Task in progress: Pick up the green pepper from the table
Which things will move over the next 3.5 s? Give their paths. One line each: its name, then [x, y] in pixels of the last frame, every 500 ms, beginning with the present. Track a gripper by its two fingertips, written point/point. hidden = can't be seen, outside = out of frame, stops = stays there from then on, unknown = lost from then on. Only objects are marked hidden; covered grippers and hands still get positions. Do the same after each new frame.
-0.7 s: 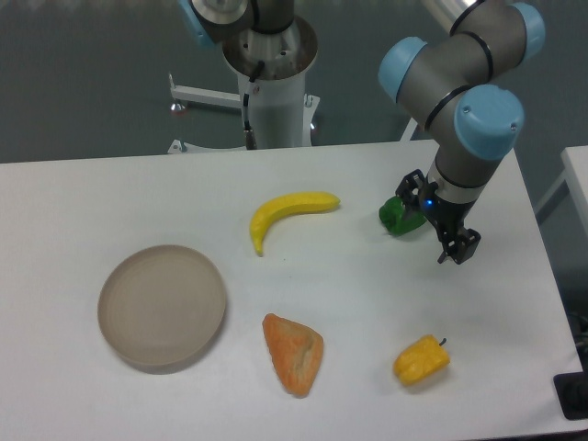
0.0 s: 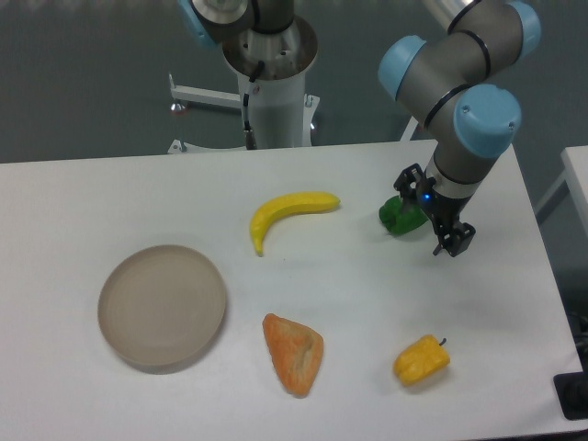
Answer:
green pepper: [402, 216] [402, 216] [402, 216] [407, 218] [413, 221] [406, 236] [399, 250] [395, 258]
gripper: [437, 253]/[405, 214] [426, 234]/[404, 194] [418, 228]/[401, 188] [402, 220]/[394, 202] [420, 225]/[414, 217] [406, 250]/[401, 244] [403, 262]/[398, 256] [395, 262]/[390, 255]

